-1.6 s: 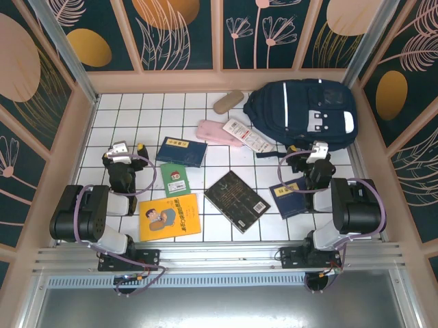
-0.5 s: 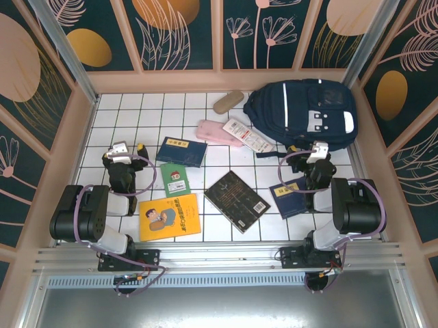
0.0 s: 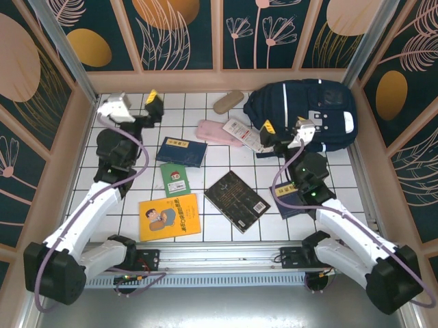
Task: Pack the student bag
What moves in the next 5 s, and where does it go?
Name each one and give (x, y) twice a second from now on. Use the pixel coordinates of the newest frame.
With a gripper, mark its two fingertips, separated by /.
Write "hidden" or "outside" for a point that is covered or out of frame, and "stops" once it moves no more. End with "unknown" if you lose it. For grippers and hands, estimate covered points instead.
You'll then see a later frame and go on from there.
navy backpack: (302, 113) (302, 113) (302, 113) (303, 114) (304, 115) (296, 124) (290, 131) (292, 136) (293, 140) (292, 141) (273, 138)
robot's left gripper: (124, 94)/(152, 92) (179, 94)/(199, 86) (187, 119)/(203, 107) (187, 117)/(202, 105) (187, 120)/(202, 108) (199, 121)/(212, 111) (235, 120)/(248, 113) (242, 127)/(245, 126) (241, 141)/(241, 140) (239, 142)/(239, 142) (225, 115)/(225, 115)
robot's right gripper: (270, 121)/(297, 119) (298, 101)/(313, 118) (257, 112)/(274, 115) (263, 109)/(271, 109) (269, 106)/(269, 106) (273, 114)/(273, 114) (263, 135)/(263, 135) (267, 143)/(267, 143) (260, 133)/(273, 134) (266, 142)/(279, 144) (295, 149)/(309, 156)

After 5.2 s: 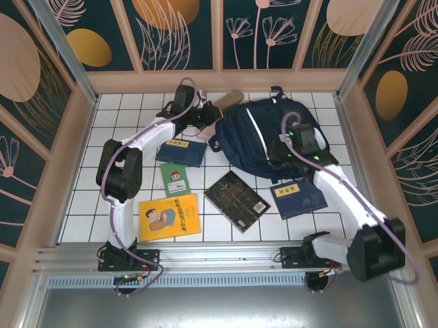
navy backpack: (270, 138) (271, 139) (271, 139) (271, 139) (264, 126) (252, 128) (249, 128) (249, 128) (255, 122) (263, 115) (266, 115)
tan glasses case: (229, 102) (229, 102) (229, 102) (229, 102) (225, 101) hidden hidden hidden hidden (219, 111) (219, 112)
robot's left gripper: (221, 115)/(221, 115) (221, 117)/(222, 117) (222, 115)/(222, 115) (221, 120)/(221, 119) (229, 128)/(229, 128) (263, 141)/(263, 141) (221, 119)/(222, 118) (194, 124)/(197, 122) (192, 128)/(195, 125) (192, 126)/(202, 122) (221, 136)/(230, 131)
robot's right gripper: (273, 149)/(290, 153) (243, 136)/(259, 135) (296, 172)/(296, 172) (281, 185)/(281, 185) (294, 156)/(296, 157) (297, 110)/(310, 124) (273, 150)/(279, 164) (248, 153)/(251, 166) (252, 156)/(252, 156) (284, 122)/(284, 123) (292, 122)/(292, 122)

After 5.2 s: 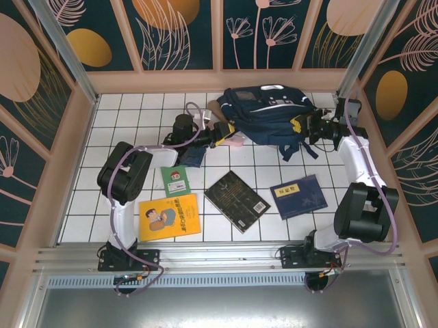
navy backpack: (267, 116) (267, 116) (267, 117) (267, 117) (267, 117) (264, 120) (261, 122) (259, 124) (259, 124) (258, 131) (250, 135)
robot's left gripper: (226, 136)/(233, 130) (230, 135)/(234, 127) (233, 128)/(236, 120) (233, 127)/(235, 122) (231, 128)/(231, 126) (232, 130)/(232, 129) (246, 140)/(246, 140) (258, 148)/(258, 147) (269, 150)/(269, 150) (261, 163)/(262, 162) (226, 157)/(226, 157)
robot's right gripper: (292, 122)/(292, 122) (291, 122)/(291, 123) (290, 123)/(290, 123) (290, 123)/(290, 123) (291, 123)/(291, 123) (284, 130)/(284, 130) (281, 132)/(281, 133) (276, 137)/(277, 137) (275, 141)/(275, 141) (268, 141)/(277, 155) (243, 133)/(258, 138)

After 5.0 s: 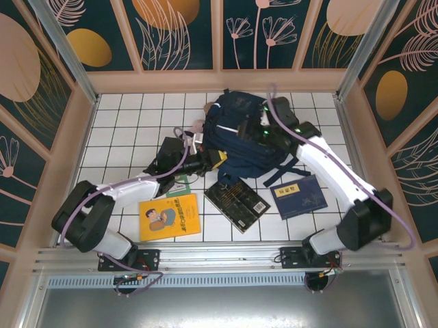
navy backpack: (250, 135) (240, 148) (238, 147) (237, 147) (236, 146) (236, 144) (238, 143) (238, 143) (235, 143) (233, 143) (232, 142)
robot's left gripper: (225, 158)/(225, 157) (197, 172)/(198, 172) (192, 177)/(192, 177) (191, 172)/(191, 172) (190, 165)/(190, 164) (200, 167)/(201, 166) (211, 167)/(211, 167) (207, 167)/(207, 167) (198, 167)/(198, 167) (193, 166)/(194, 165) (192, 163)/(192, 163)
robot's right gripper: (242, 133)/(257, 137) (198, 142)/(220, 136) (199, 151)/(209, 147) (202, 141)/(203, 141) (199, 131)/(200, 132) (202, 123)/(203, 124) (209, 119)/(210, 119) (207, 110)/(220, 116) (212, 126)/(224, 129) (208, 138)/(215, 139) (207, 141)/(207, 141)

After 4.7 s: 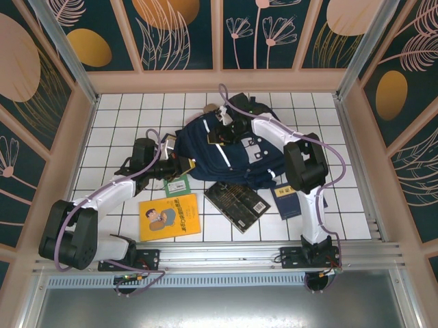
navy backpack: (232, 143) (231, 141) (231, 138) (230, 135) (235, 137) (239, 139) (240, 139) (240, 139) (241, 138) (244, 137) (248, 135)
robot's left gripper: (193, 165)/(193, 165) (192, 161)/(192, 161) (189, 160)/(189, 160) (199, 160)/(200, 160) (201, 163)/(201, 162) (226, 188)/(231, 183) (206, 166)/(214, 162) (195, 172)/(204, 165) (199, 171)/(206, 165) (208, 170)/(208, 170) (213, 151)/(213, 151)
robot's right gripper: (208, 142)/(212, 143) (209, 136)/(209, 136) (208, 129)/(209, 129) (208, 125)/(208, 125) (208, 120)/(210, 123) (228, 115)/(242, 128) (241, 131)/(253, 139) (229, 176)/(240, 180) (235, 186)/(243, 190) (234, 184)/(241, 186) (234, 181)/(243, 181)

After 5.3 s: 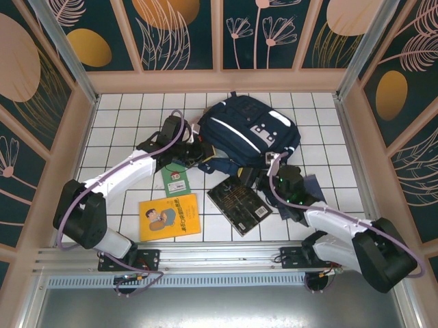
navy backpack: (248, 136) (242, 133) (238, 132) (236, 132) (235, 135) (234, 137) (239, 133) (244, 128) stops
robot's left gripper: (214, 154)/(215, 154) (211, 157)/(211, 156) (210, 155)/(210, 155) (206, 161)/(215, 159) (198, 149)/(212, 148) (203, 155)/(215, 146) (209, 149)/(214, 144) (213, 137)/(214, 137) (216, 124)/(216, 123) (220, 112)/(220, 112) (218, 111)/(219, 111)
robot's right gripper: (239, 170)/(249, 171) (234, 162)/(245, 163) (232, 158)/(244, 159) (235, 162)/(247, 162) (248, 166)/(259, 168) (254, 164)/(264, 168) (254, 165)/(264, 170) (254, 167)/(264, 171) (250, 166)/(260, 169) (232, 165)/(244, 163) (226, 159)/(233, 158)

